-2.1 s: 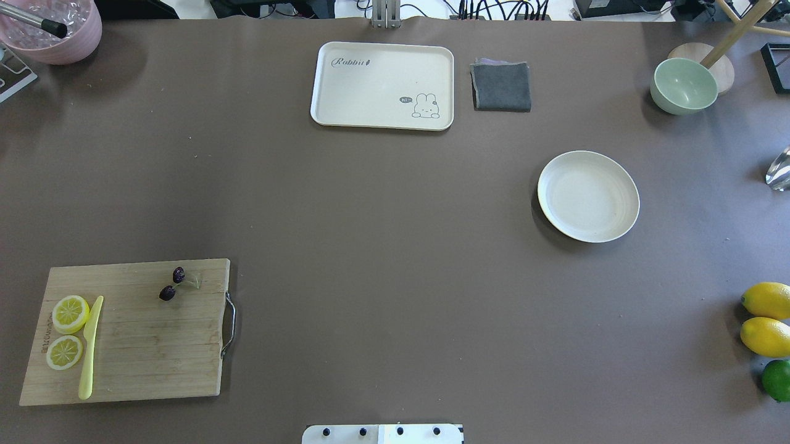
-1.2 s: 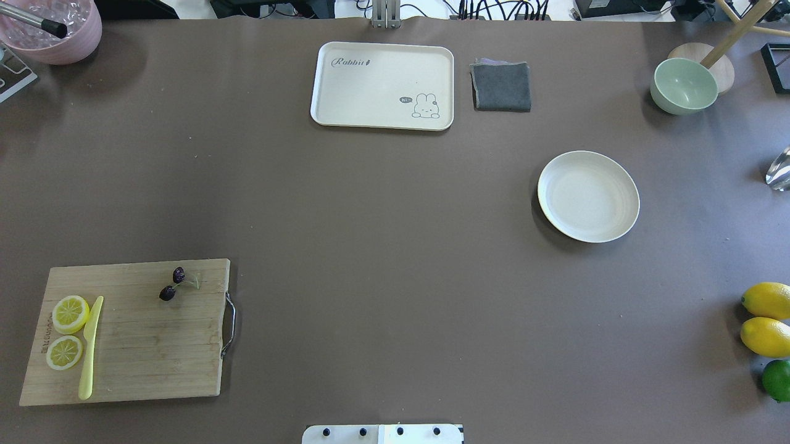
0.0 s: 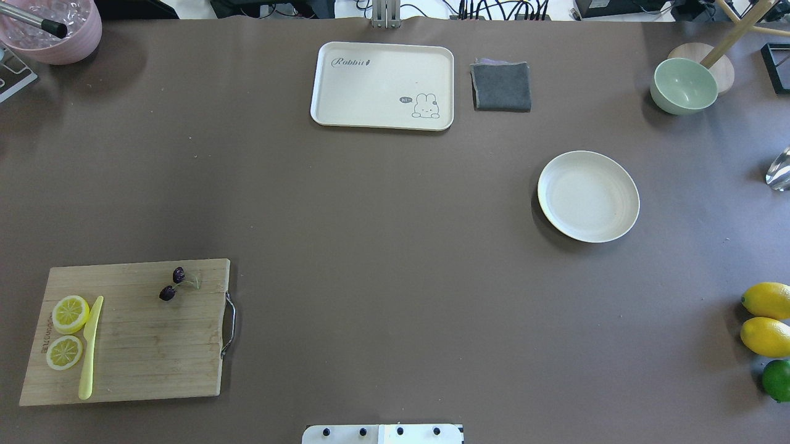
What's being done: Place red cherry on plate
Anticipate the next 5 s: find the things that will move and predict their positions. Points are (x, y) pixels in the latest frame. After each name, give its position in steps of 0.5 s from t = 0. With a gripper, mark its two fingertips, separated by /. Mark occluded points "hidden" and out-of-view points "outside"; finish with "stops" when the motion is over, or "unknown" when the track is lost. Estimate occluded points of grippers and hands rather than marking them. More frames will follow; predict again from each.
white round plate: (589, 196) (589, 196) (589, 196) (589, 196) (589, 196) (589, 196) (589, 196) (584, 205) (549, 183) (447, 185) (381, 196)
robot's right gripper: outside outside outside (786, 162)/outside (658, 176)/(700, 165) (622, 201)/(659, 194) (618, 209)/(644, 204) (626, 199)/(629, 199) (612, 171)/(614, 171) (492, 173)/(494, 173) (420, 189)/(422, 189)

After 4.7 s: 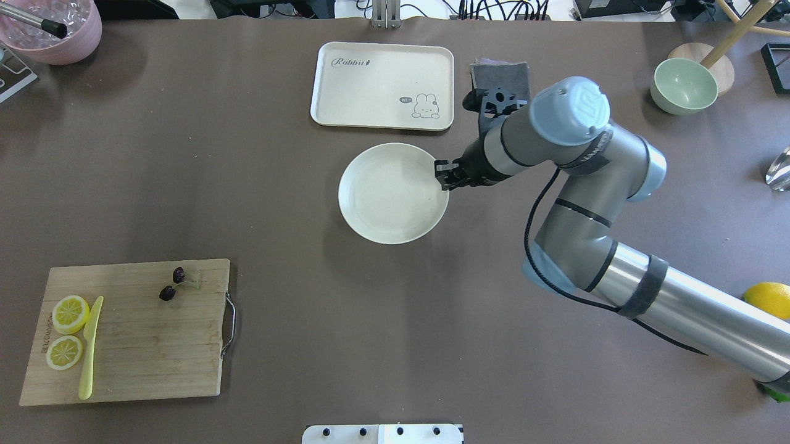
white round plate: (394, 192) (372, 198) (365, 201) stops
robot's left gripper: outside outside outside outside (43, 163)/(83, 154) (132, 224)/(172, 227) (157, 252)/(193, 265) (154, 269)/(187, 287) (162, 281)/(188, 296) (164, 283)/(186, 296) (167, 282)/(182, 291)
robot's right gripper: (448, 183)/(450, 183) (414, 190)/(416, 190) (412, 191)/(420, 191) (418, 179)/(459, 182) (479, 151)/(521, 156) (507, 135)/(548, 141) (527, 127)/(569, 135) (536, 126)/(578, 134) (538, 123)/(580, 132) (539, 120)/(581, 130) (533, 117)/(576, 127)

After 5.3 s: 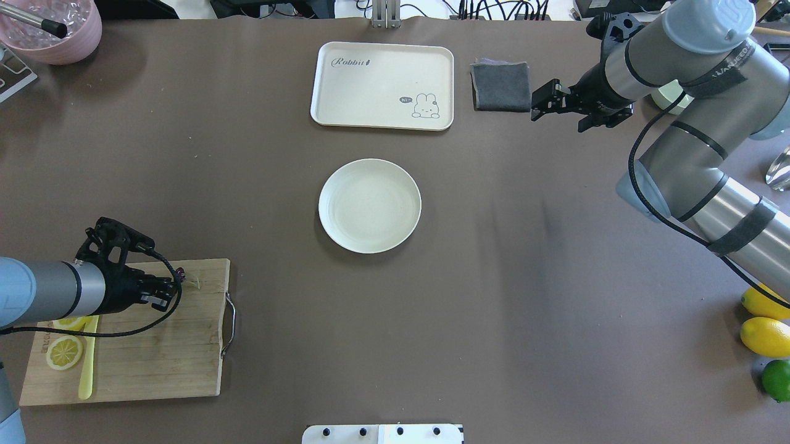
pair of dark red cherries: (176, 284) (183, 283) (230, 249) (281, 212) (321, 199) (355, 198) (372, 201) stops
robot's left gripper: (172, 284)/(179, 288) (177, 284)/(181, 286) (177, 257)/(179, 258) (255, 210)/(257, 211) (343, 209)/(345, 210) (374, 203)/(377, 204) (364, 196)/(377, 199) (334, 176)/(375, 184) (244, 109)/(288, 112) (132, 62)/(179, 68) outside/(42, 58)
robot's right gripper: (534, 116)/(576, 126) (535, 115)/(578, 125) (535, 113)/(578, 124) (535, 113)/(578, 123) (537, 114)/(580, 124) (537, 114)/(580, 124) (535, 113)/(578, 123) (535, 114)/(578, 124) (558, 125)/(601, 130) (652, 125)/(698, 119) (763, 137)/outside

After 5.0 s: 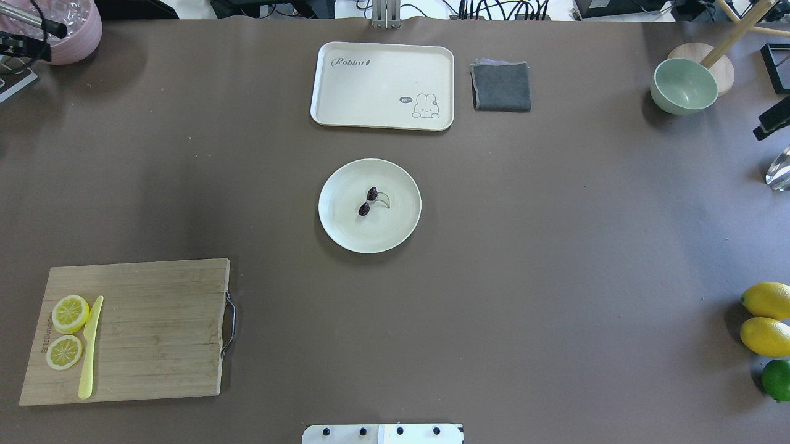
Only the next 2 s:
robot's left gripper: outside/(46, 57) outside outside outside outside
robot's right gripper: (760, 136)/outside outside outside stops

